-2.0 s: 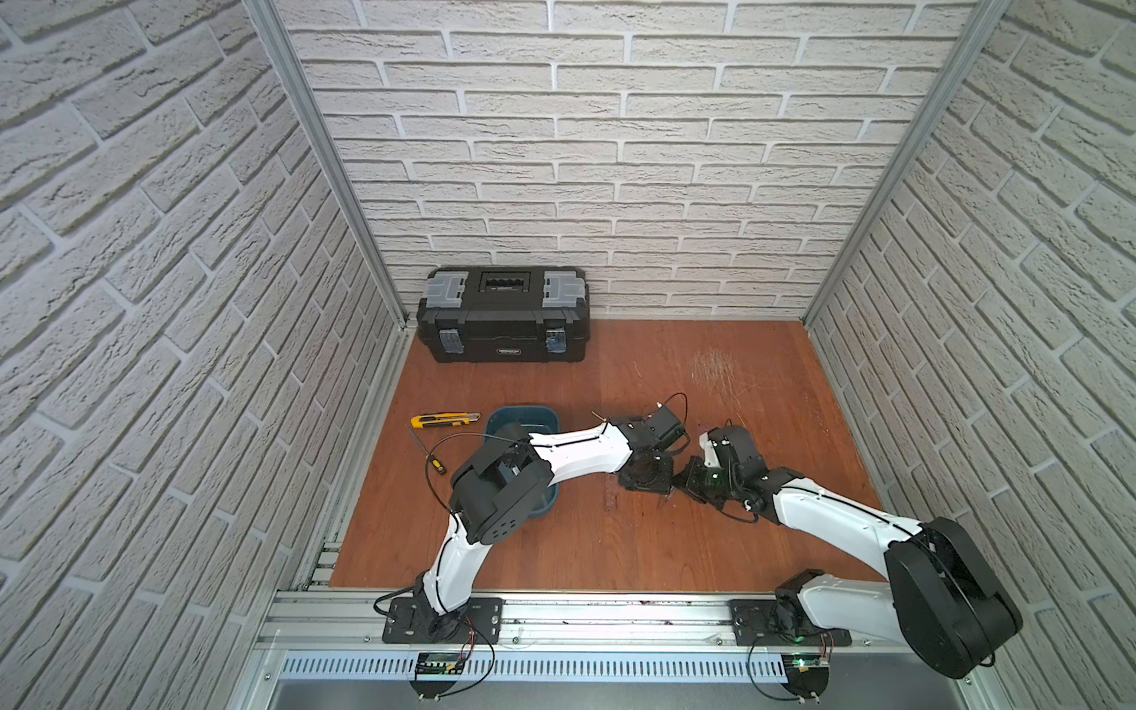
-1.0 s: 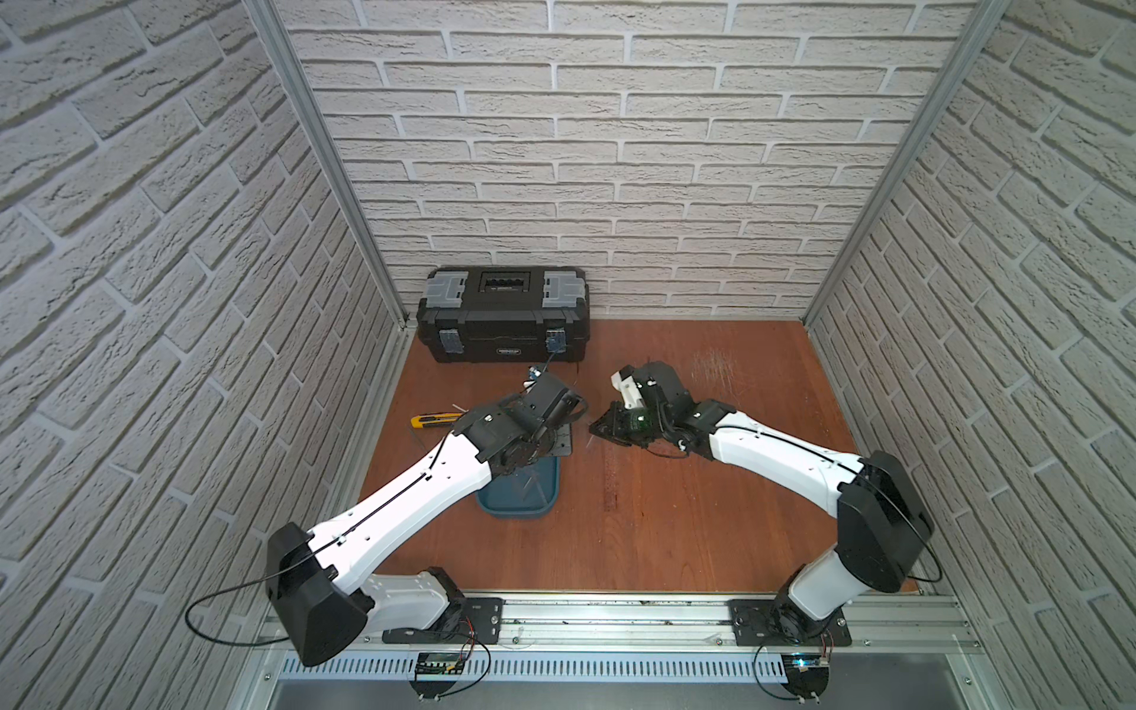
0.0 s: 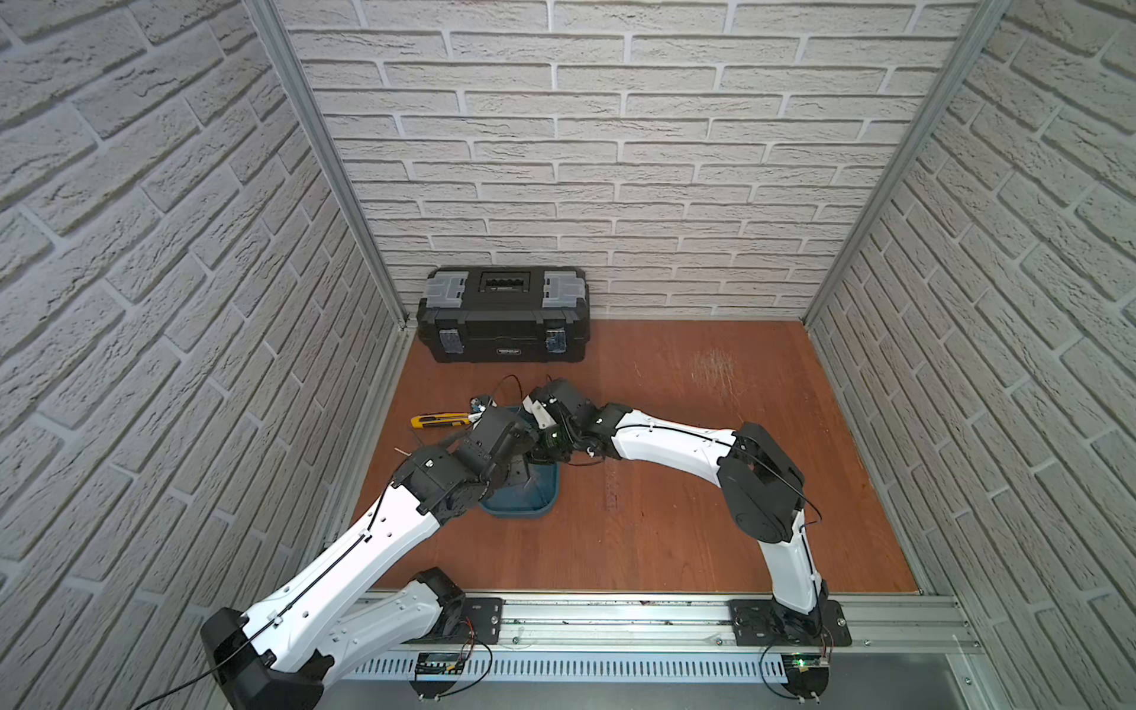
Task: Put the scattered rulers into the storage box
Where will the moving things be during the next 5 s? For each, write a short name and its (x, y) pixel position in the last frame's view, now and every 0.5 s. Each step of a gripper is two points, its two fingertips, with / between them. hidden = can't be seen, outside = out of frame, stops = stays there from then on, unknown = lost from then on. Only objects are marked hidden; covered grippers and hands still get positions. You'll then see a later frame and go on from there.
robot's left gripper: (496, 463)/(521, 457) (494, 464)/(520, 457) (496, 462)/(522, 455) (523, 437)/(547, 433) (570, 430)/(591, 430) (601, 441)/(622, 443) (604, 448)/(623, 452) (604, 458)/(623, 462) (601, 461)/(620, 465) stops
robot's right gripper: (515, 456)/(516, 456) (510, 453)/(528, 453) (534, 435)/(552, 433) (603, 412)/(619, 414) (635, 421)/(651, 424) (647, 435)/(663, 437) (655, 445)/(672, 447) (659, 464)/(676, 466) stops

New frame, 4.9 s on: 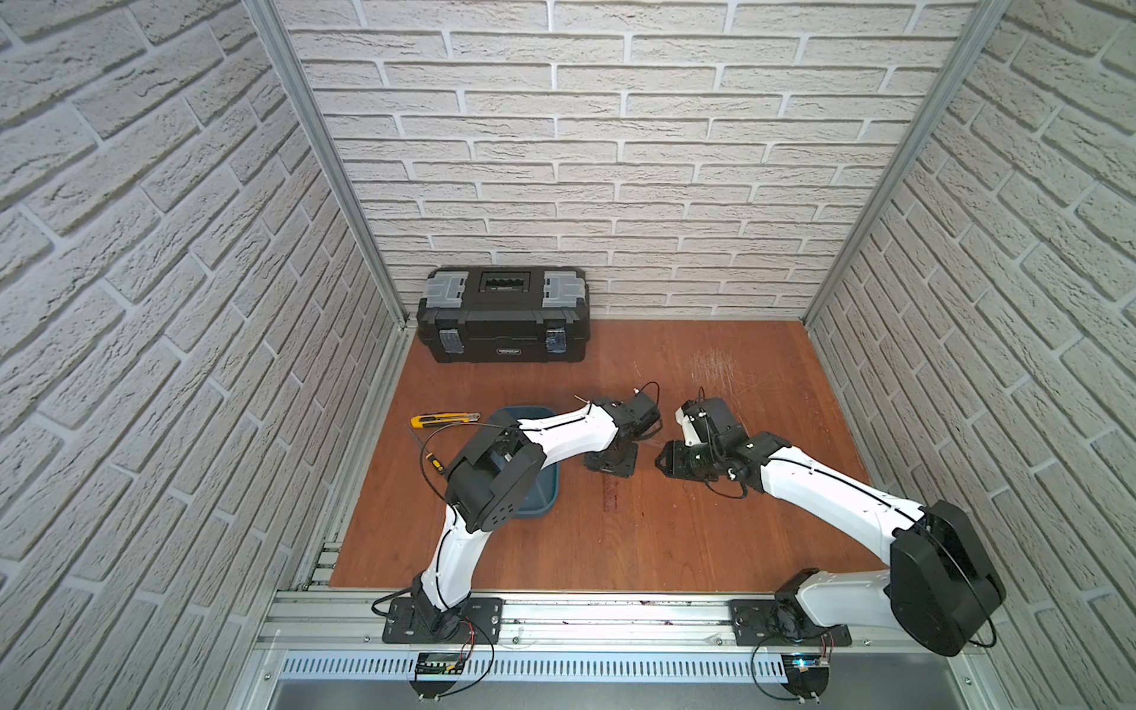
clear straight ruler: (611, 492) (608, 490) (605, 490) (605, 488) (605, 488) (605, 488) (605, 488) (602, 486) (603, 479) (594, 463) (556, 471)
robot's left gripper: (601, 467)/(619, 471) (604, 468)/(618, 471) (604, 467)/(617, 469) (606, 464)/(615, 466) (600, 463)/(617, 466) (599, 464)/(615, 467) (599, 468)/(615, 471) (604, 470)/(613, 472) (610, 467)/(612, 468) (600, 435)/(601, 436) (537, 447)/(539, 447)
robot's right gripper: (657, 463)/(673, 466) (657, 463)/(673, 466) (655, 462)/(672, 465) (652, 462)/(668, 465) (651, 462)/(667, 465) (651, 463)/(667, 465) (651, 463)/(667, 466) (651, 463)/(667, 466) (652, 461)/(668, 464) (647, 444)/(663, 446) (593, 425)/(608, 425)

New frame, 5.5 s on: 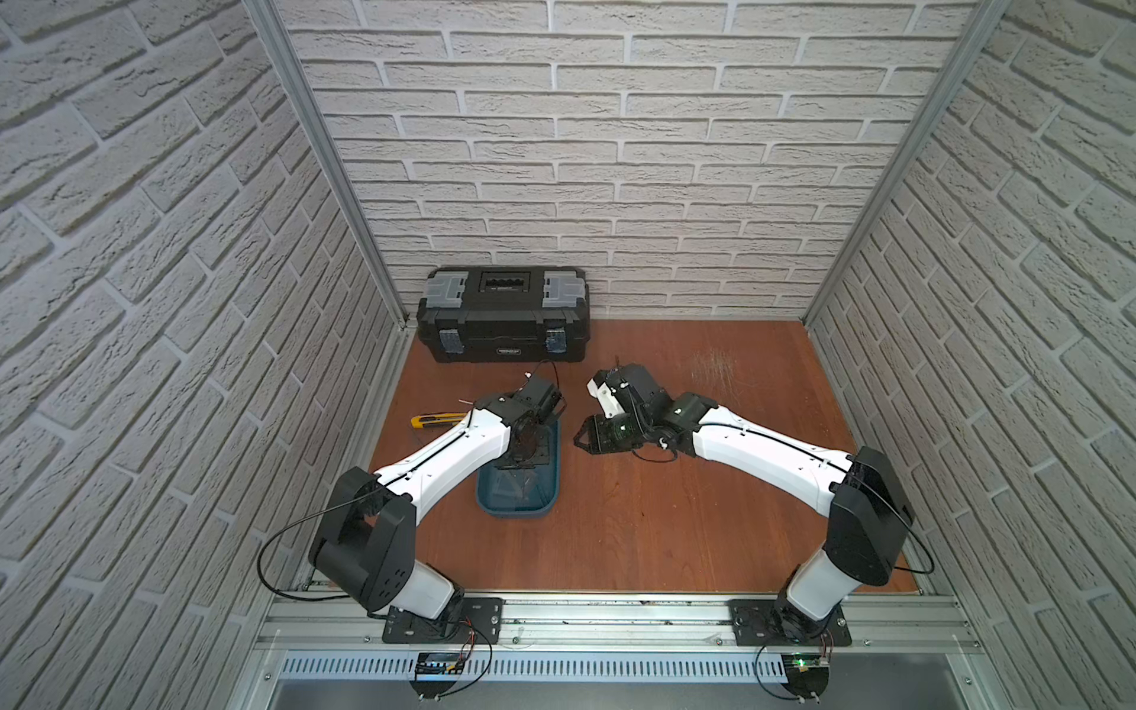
robot's left gripper: (525, 460)/(526, 460) (518, 460)/(536, 459) (531, 429)/(550, 428) (593, 429)/(608, 430) (608, 439)/(622, 439) (607, 445)/(621, 444) (607, 446)/(621, 445) (607, 446)/(621, 445) (605, 450)/(618, 449) (601, 454)/(614, 453) (597, 456)/(610, 455)
robot's right gripper: (575, 442)/(591, 441) (591, 444)/(606, 443) (641, 417)/(657, 418) (657, 416)/(673, 416) (659, 428)/(671, 427) (659, 430)/(671, 428) (659, 434)/(670, 432) (653, 436)/(665, 435) (643, 453)/(655, 453) stops

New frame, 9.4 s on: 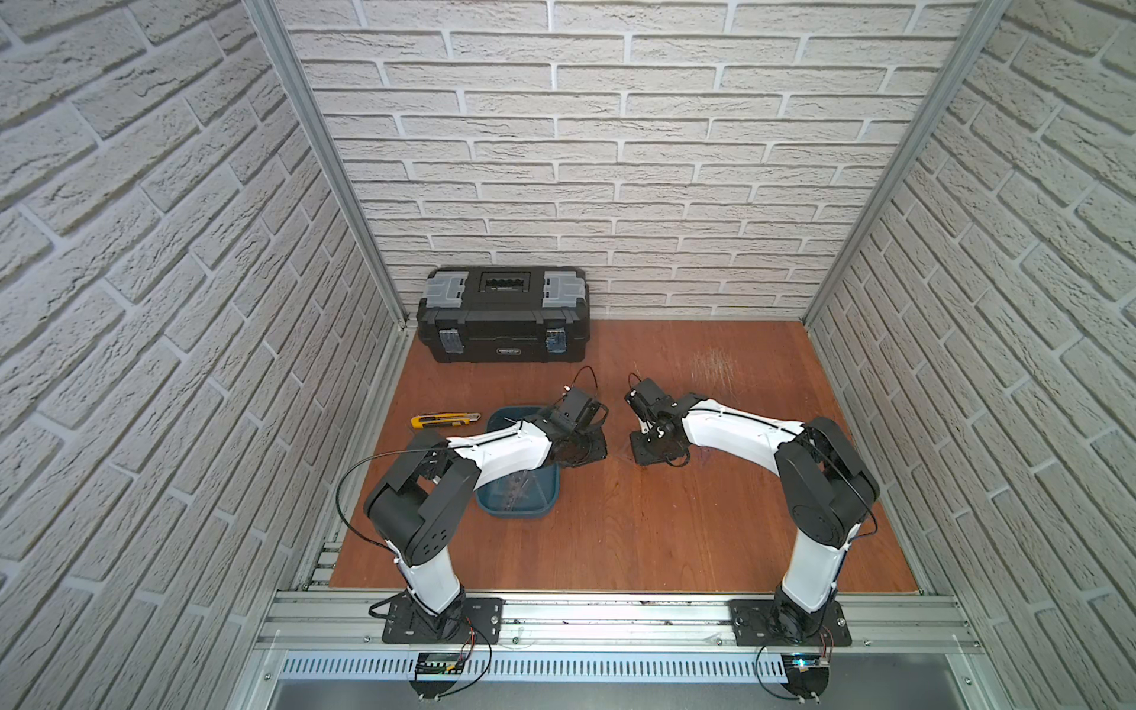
clear protractor: (634, 460) (632, 460) (632, 460) (630, 460) (630, 460) (628, 460) (628, 459) (629, 458) (631, 456) (628, 453) (588, 454)
robot's left gripper: (592, 454)/(605, 450) (591, 453)/(603, 449) (590, 456)/(602, 452) (590, 454)/(602, 450) (588, 455)/(600, 451) (588, 457)/(601, 452) (602, 457)/(613, 451) (614, 452)/(625, 446) (623, 451)/(626, 450) (628, 447)/(629, 446) (603, 424)/(604, 424)
robot's right gripper: (640, 457)/(652, 455) (637, 456)/(648, 454) (636, 457)/(648, 454) (631, 448)/(643, 446) (633, 451)/(641, 450) (634, 452)/(640, 451) (635, 452)/(640, 451) (635, 451)/(641, 451) (634, 451)/(640, 451) (653, 442)/(667, 442) (662, 435)/(678, 435)

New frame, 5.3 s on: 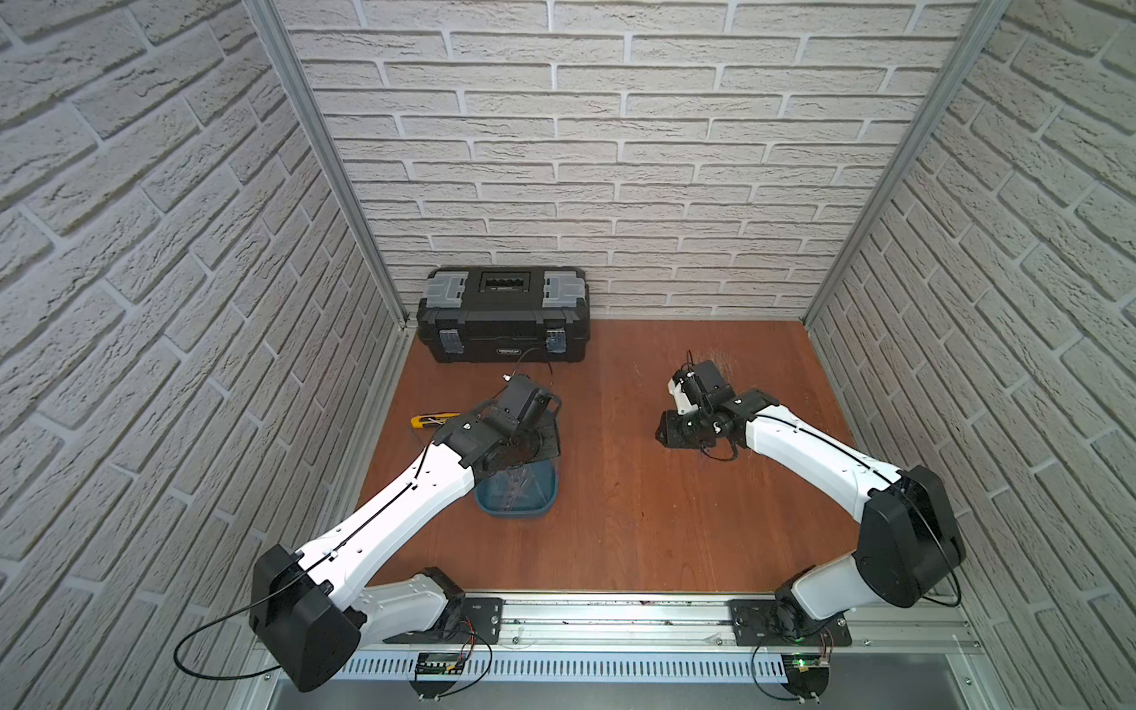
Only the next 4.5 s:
clear protractor: (536, 467) (529, 469) (522, 472) (517, 478) stops
robot's left gripper: (549, 442)/(551, 441) (517, 468)/(519, 468) (504, 458)/(522, 458) (537, 446)/(553, 445) (583, 442)/(598, 441) stops
robot's right gripper: (656, 436)/(671, 437) (655, 437)/(670, 437) (655, 437)/(670, 437) (665, 435)/(681, 436) (683, 432)/(705, 435) (687, 431)/(710, 435) (686, 432)/(709, 435) (684, 435)/(707, 438) (665, 437)/(688, 441) (625, 452)/(647, 455)

